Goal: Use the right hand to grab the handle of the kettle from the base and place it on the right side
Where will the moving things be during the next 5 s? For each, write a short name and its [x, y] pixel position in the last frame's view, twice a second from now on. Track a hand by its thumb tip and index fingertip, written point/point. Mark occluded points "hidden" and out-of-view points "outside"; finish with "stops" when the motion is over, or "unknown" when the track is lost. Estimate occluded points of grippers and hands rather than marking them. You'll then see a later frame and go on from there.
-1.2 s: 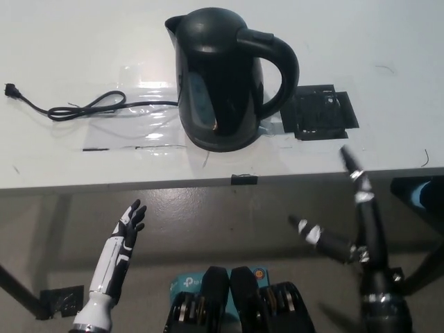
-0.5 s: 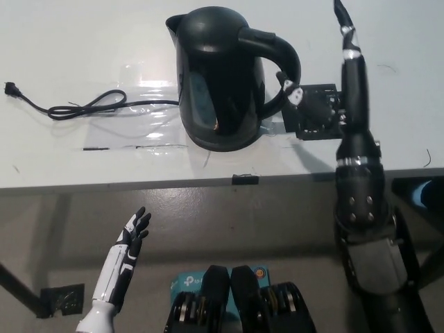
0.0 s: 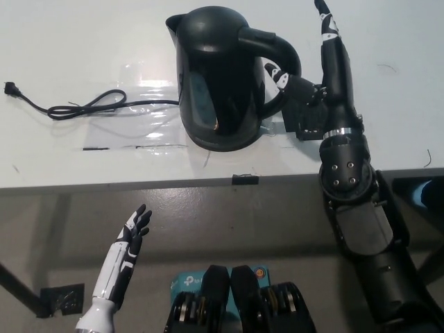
black electric kettle: [226, 78] [226, 78] [226, 77] [225, 76] [227, 76] [235, 64] [249, 48] [288, 28] [343, 3] [347, 43] [335, 66]
left hand: [148, 230]/[144, 205] [148, 229]/[144, 204] [148, 226]/[145, 202] [148, 223]/[145, 199] [148, 219]/[145, 195] [148, 216]/[145, 192] [148, 215]/[144, 191] [147, 214]/[144, 191] [147, 214]/[143, 191] [146, 217]/[142, 192] [146, 218]/[141, 194]
right hand: [267, 65]/[317, 0] [266, 65]/[313, 0] [260, 58]/[308, 0] [260, 55]/[299, 3] [277, 52]/[289, 15] [282, 36]/[286, 9] [293, 25]/[301, 1] [336, 14]/[345, 0] [392, 0]/[404, 0] [396, 25]/[408, 9] [382, 52]/[401, 26]

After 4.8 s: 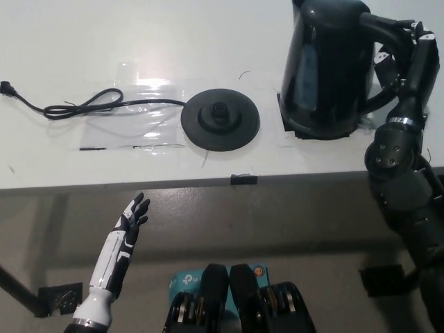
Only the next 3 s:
left hand: [146, 218]/[142, 194] [145, 218]/[139, 194] [140, 224]/[134, 199] [138, 225]/[132, 201] [138, 230]/[132, 206] [143, 244]/[137, 219] [145, 246]/[140, 222]
right hand: [383, 46]/[398, 23] [381, 62]/[405, 30] [371, 89]/[414, 34] [386, 106]/[425, 39] [403, 122]/[431, 56] [307, 229]/[368, 158] [295, 264]/[334, 194]

